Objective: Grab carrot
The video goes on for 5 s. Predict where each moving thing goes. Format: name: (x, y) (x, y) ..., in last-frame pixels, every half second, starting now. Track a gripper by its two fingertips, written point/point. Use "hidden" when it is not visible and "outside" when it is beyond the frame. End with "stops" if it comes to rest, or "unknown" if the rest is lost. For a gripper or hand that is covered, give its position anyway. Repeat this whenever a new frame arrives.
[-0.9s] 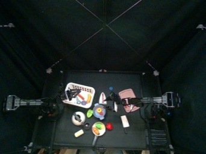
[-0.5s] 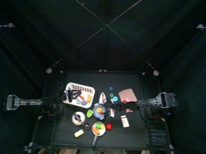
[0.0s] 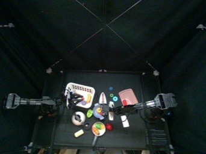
left gripper: (83, 96)/(83, 100) (86, 106)/(85, 109) (86, 112)/(85, 117) (85, 113)/(84, 118) (85, 112)/(84, 117) (86, 112)/(84, 116) stops
right gripper: (101, 109)/(101, 116) (101, 116)/(101, 123) (99, 123)/(98, 130) (97, 126)/(95, 132) (97, 127)/(95, 133) (97, 128)/(94, 133) (97, 128)/(94, 134) stops

